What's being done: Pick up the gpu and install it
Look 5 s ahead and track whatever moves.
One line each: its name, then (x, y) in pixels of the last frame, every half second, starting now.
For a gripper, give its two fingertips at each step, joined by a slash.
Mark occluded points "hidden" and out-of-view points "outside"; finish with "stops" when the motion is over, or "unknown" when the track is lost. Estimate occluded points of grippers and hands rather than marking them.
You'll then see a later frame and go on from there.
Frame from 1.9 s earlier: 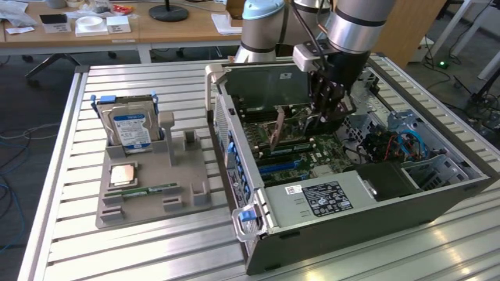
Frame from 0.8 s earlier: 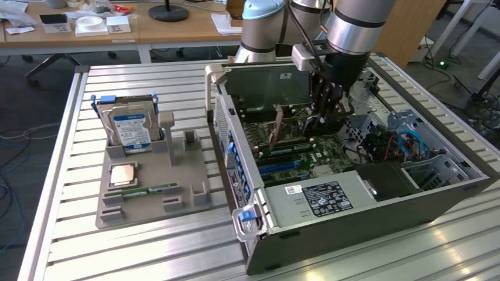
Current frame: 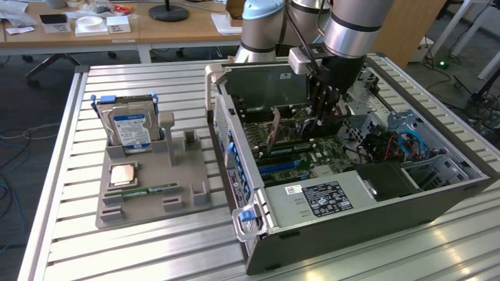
gripper: (313, 124)/(316, 130) (310, 127)/(313, 132) (309, 128)/(312, 134) (309, 129)/(312, 135) (311, 133)/(314, 139) stops

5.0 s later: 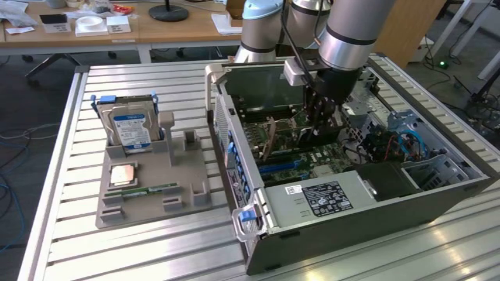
gripper: (309, 133)/(312, 139) (308, 134)/(311, 140) (307, 134)/(310, 140) (306, 136)/(309, 142) (305, 136)/(308, 142) (304, 137)/(307, 143) (304, 138)/(307, 144) stops

